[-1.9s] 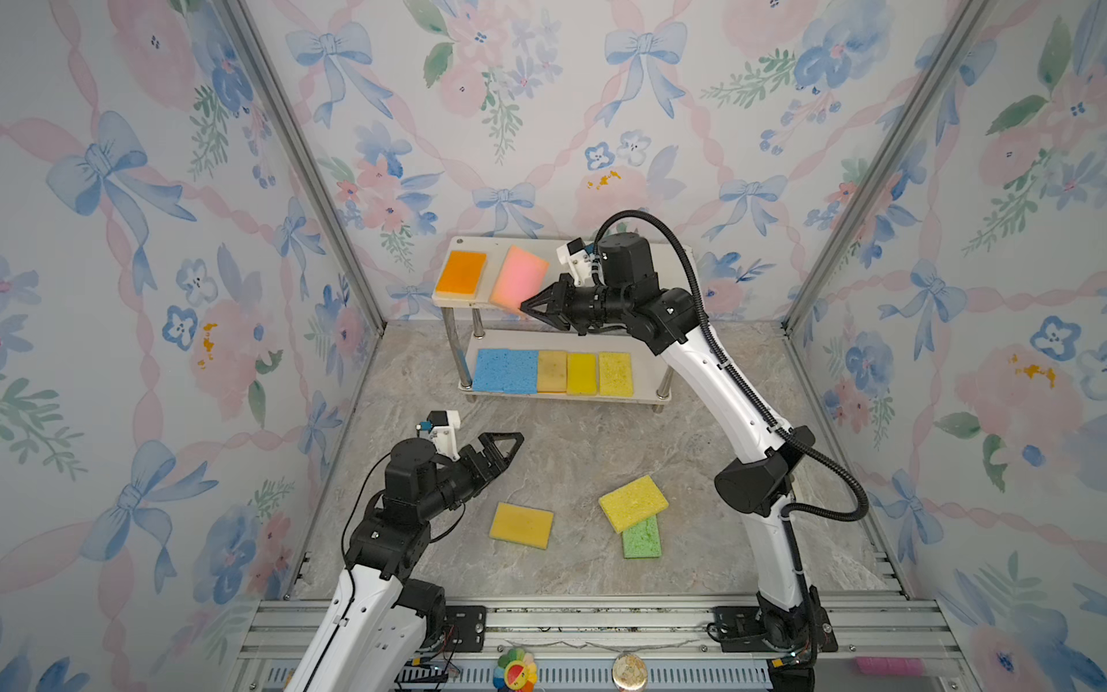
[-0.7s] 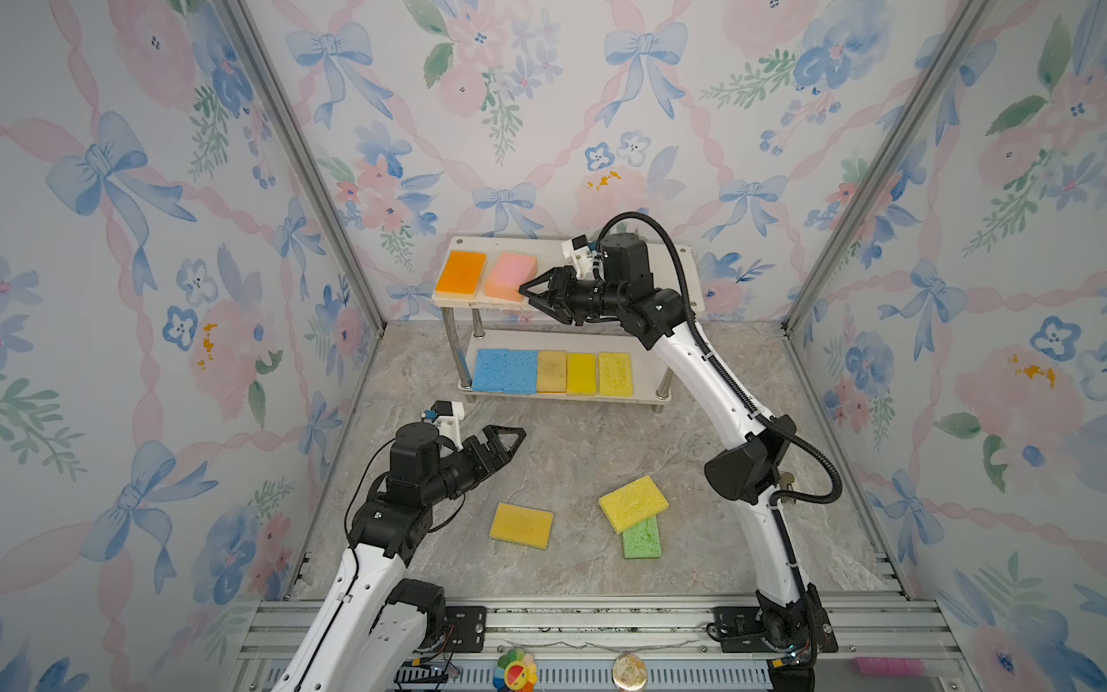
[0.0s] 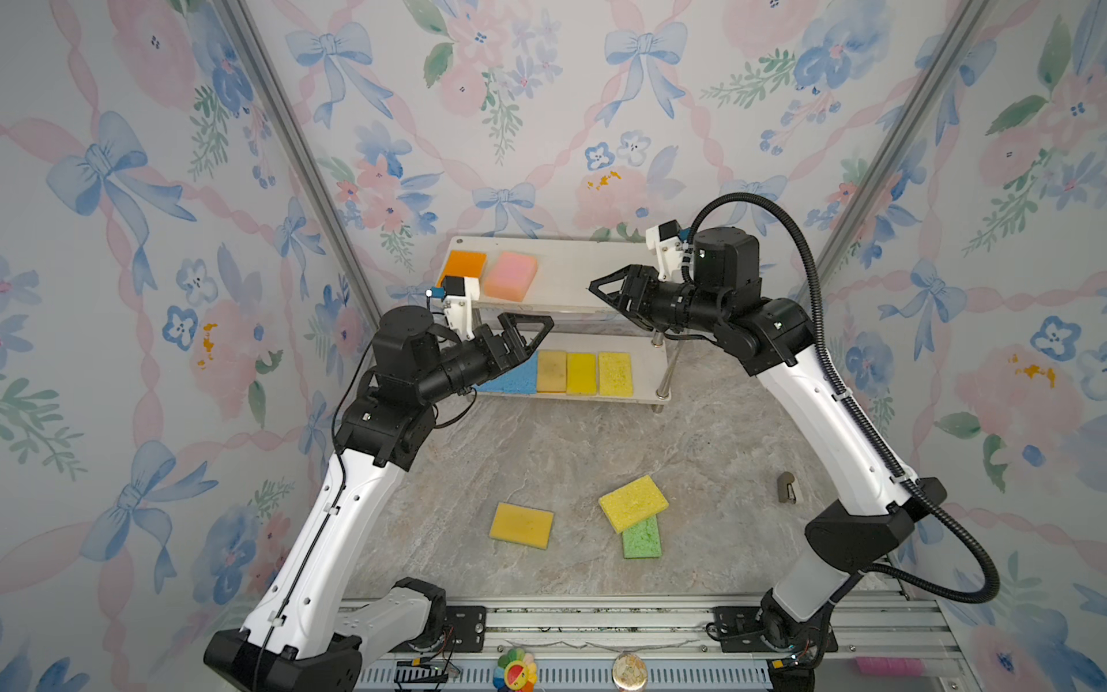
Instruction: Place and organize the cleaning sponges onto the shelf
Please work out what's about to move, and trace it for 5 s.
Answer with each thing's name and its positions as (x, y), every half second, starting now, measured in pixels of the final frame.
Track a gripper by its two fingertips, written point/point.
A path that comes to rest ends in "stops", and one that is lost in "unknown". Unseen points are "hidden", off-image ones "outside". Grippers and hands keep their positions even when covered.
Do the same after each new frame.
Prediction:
robot's left gripper: (525, 340)/(551, 322) (562, 257)/(589, 232) (585, 249)/(611, 222) (574, 253)/(599, 226) (567, 251)/(591, 223) (596, 237)/(621, 214) (536, 409)/(563, 401) (519, 492)/(550, 474) (518, 485)/(549, 467) stops
robot's right gripper: (592, 285)/(608, 297) (598, 345)/(618, 353) (639, 333)/(657, 342) (656, 332)/(673, 343) (655, 328)/(671, 340) (658, 336)/(679, 348) (677, 401)/(702, 412) (656, 493)/(686, 507) (656, 493)/(679, 512) (651, 493)/(670, 511) (644, 497)/(660, 513)

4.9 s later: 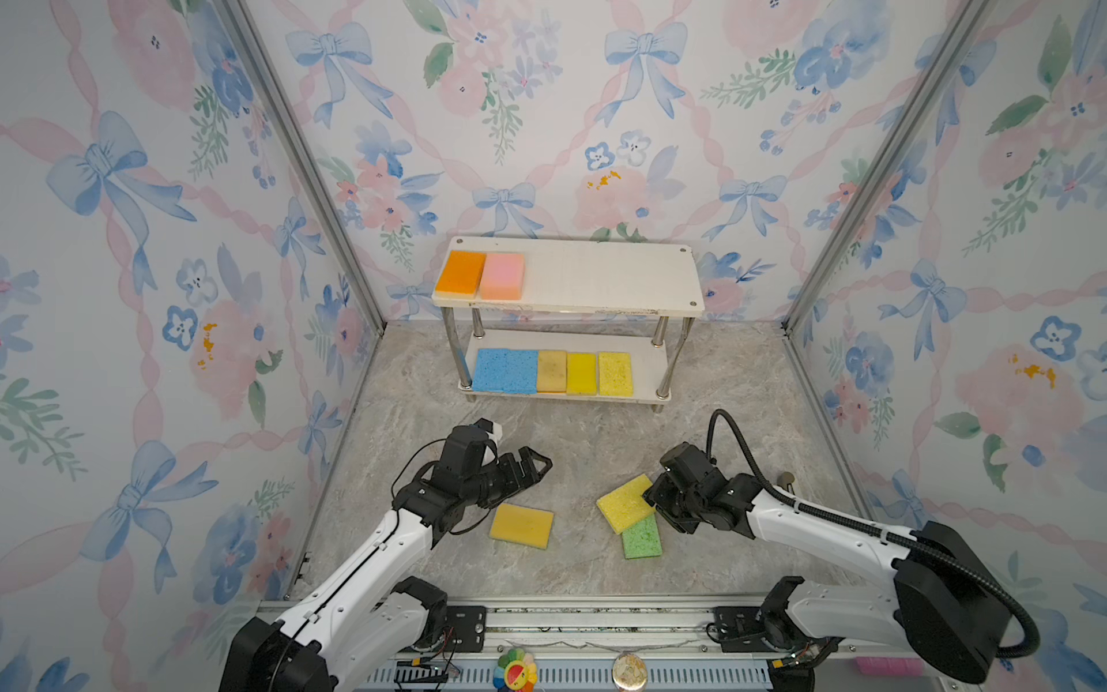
light yellow sponge: (630, 503) (628, 505) (620, 454) (610, 436) (597, 438) (586, 437) (585, 427) (584, 417) (584, 402) (591, 356) (598, 310)
robot's left gripper: (519, 482)/(550, 463) (519, 482)/(550, 463) (529, 470)/(558, 453) (570, 443)/(583, 429) (586, 436)/(588, 433) (582, 425)/(583, 424) (581, 405)/(582, 404) (580, 403)/(580, 402) (576, 407)/(582, 395) (542, 395)/(557, 381) (530, 449)/(549, 427)
robot's right gripper: (644, 496)/(661, 511) (648, 502)/(654, 507) (647, 449)/(648, 449) (622, 418)/(623, 418) (603, 425)/(604, 426) (604, 434)/(620, 439) (596, 449)/(610, 454) (600, 448)/(606, 450) (609, 446)/(609, 447) (623, 423)/(624, 423) (619, 346)/(620, 346)

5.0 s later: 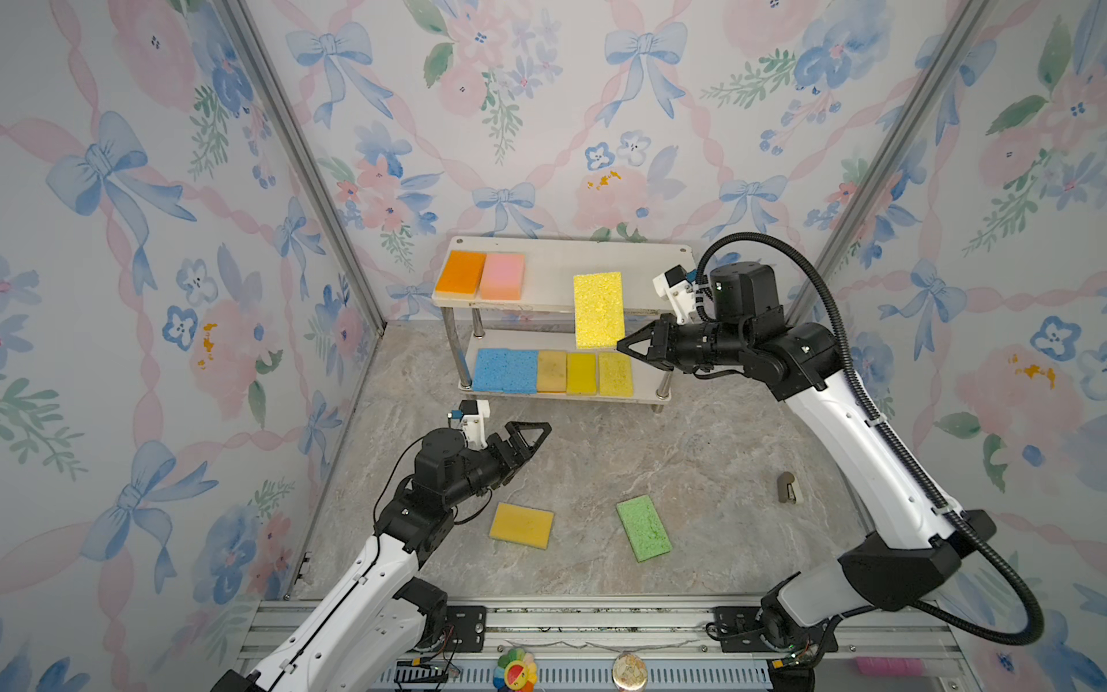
light yellow sponge: (598, 310) (560, 282) (547, 277) stops
green sponge: (643, 528) (643, 528) (643, 528) (643, 528) (643, 528) (643, 528) (643, 528) (643, 528) (643, 528) (641, 519) (638, 505)
robot's left gripper: (530, 449)/(549, 427) (532, 453)/(552, 432) (527, 455)/(546, 434) (523, 454)/(542, 434) (503, 465)/(532, 445) (519, 487)/(553, 471) (544, 488)/(578, 474) (542, 493)/(575, 477) (542, 491)/(574, 476) (541, 492)/(573, 476) (559, 489)/(588, 475)
robot's right gripper: (619, 346)/(620, 346) (577, 312)/(578, 312) (557, 295)/(564, 303) (564, 292)/(575, 303) (571, 341)/(589, 346) (643, 497)/(673, 497) (639, 516)/(663, 513) (637, 515)/(653, 513) (640, 514)/(656, 512) (648, 521)/(656, 520) (650, 499)/(652, 499)

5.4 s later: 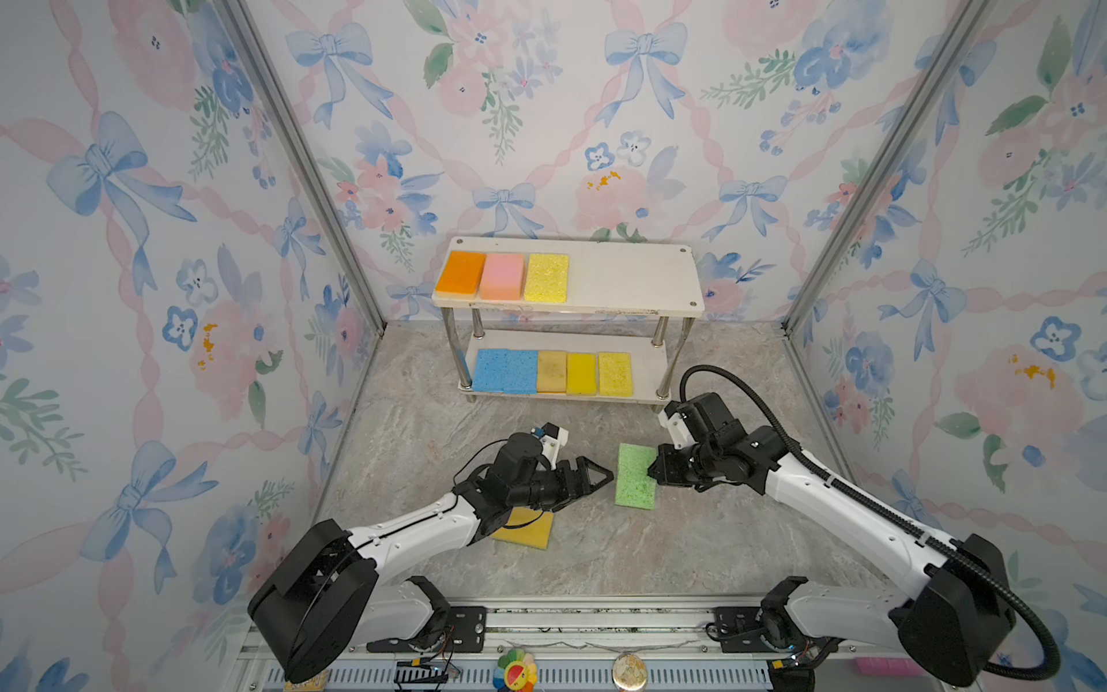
green sponge: (637, 476) (623, 465) (620, 455) (611, 443) (609, 438) (607, 436) (608, 390) (610, 343) (609, 304) (601, 291) (593, 278)
robot's left gripper: (587, 490)/(612, 477) (617, 465)/(626, 460) (618, 455)/(620, 454) (609, 443)/(610, 442) (606, 438)/(607, 437) (605, 437)/(606, 435) (598, 439)/(609, 429) (548, 418)/(564, 406) (534, 460)/(557, 445) (525, 463)/(551, 448) (520, 463)/(547, 449)
robot's right gripper: (649, 472)/(651, 472) (635, 461)/(637, 461) (630, 458)/(647, 461) (621, 476)/(637, 480) (617, 472)/(631, 476) (617, 472)/(624, 473) (624, 467)/(626, 468) (643, 415)/(645, 415) (616, 332)/(617, 333) (598, 311)/(600, 312) (595, 303)/(597, 304)

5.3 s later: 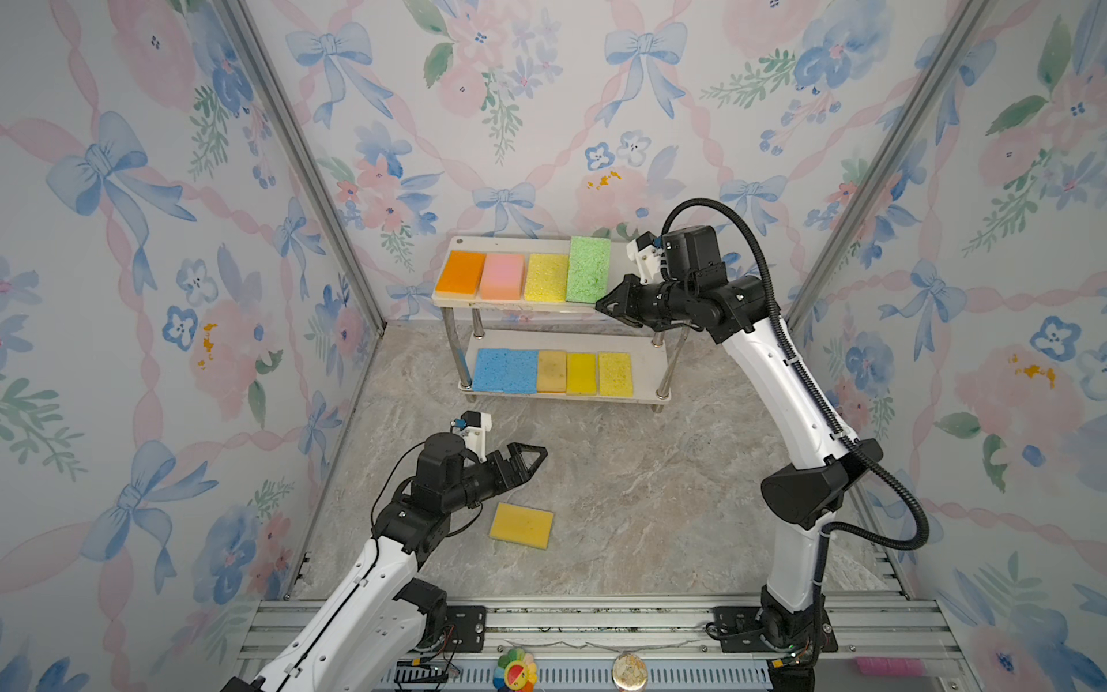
robot's right gripper: (598, 304)/(600, 305) (604, 299)/(607, 301) (598, 296)/(610, 302) (617, 275)/(632, 283) (608, 266)/(627, 275) (598, 256)/(614, 267) (591, 256)/(606, 268) (591, 255)/(607, 267) (648, 247)/(664, 263) (656, 324)/(673, 337) (628, 419)/(651, 424)

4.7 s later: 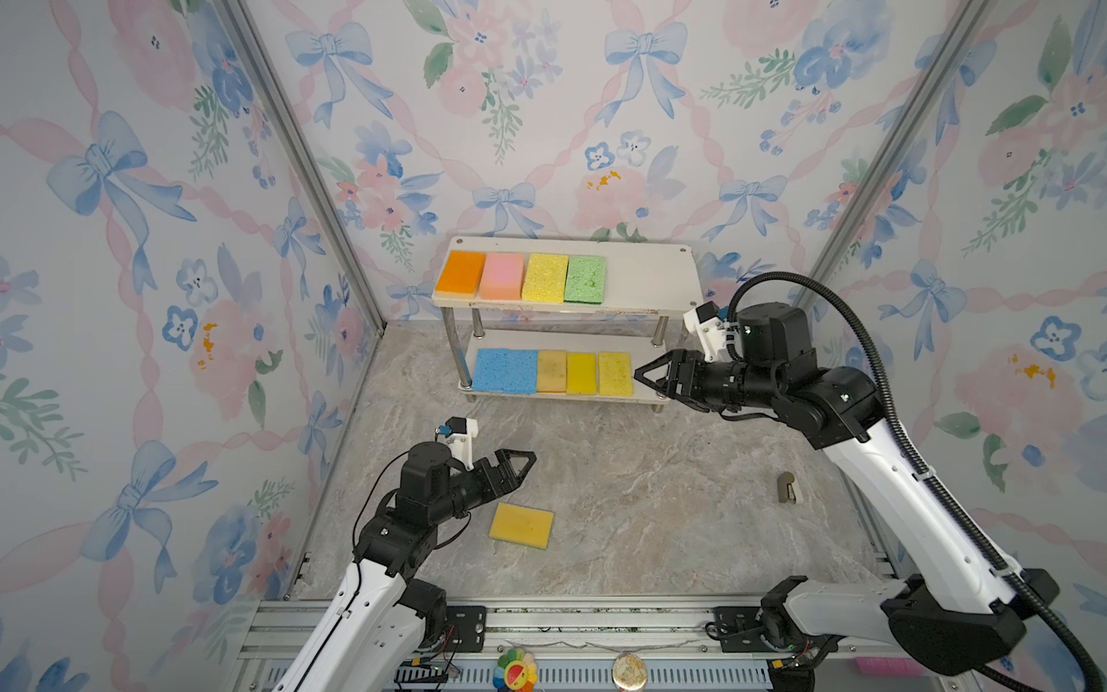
golden yellow sponge: (521, 526) (521, 526) (521, 526) (523, 526) (528, 523) (551, 505) (578, 486) (591, 485) stops
robot's left gripper: (506, 471)/(534, 457) (500, 492)/(531, 473) (492, 518)/(525, 494) (495, 549)/(528, 520) (502, 549)/(532, 520) (547, 524)/(580, 501) (546, 494)/(579, 473) (572, 470)/(603, 451) (564, 461)/(591, 445) (548, 487)/(573, 472) (539, 499)/(562, 482)
robot's right gripper: (636, 374)/(656, 383) (616, 451)/(642, 453) (585, 487)/(611, 486) (557, 502)/(583, 500) (564, 496)/(589, 495) (613, 491)/(639, 494) (615, 480)/(642, 485) (614, 470)/(639, 477) (606, 475)/(629, 480) (604, 482)/(619, 484) (602, 482)/(612, 482)

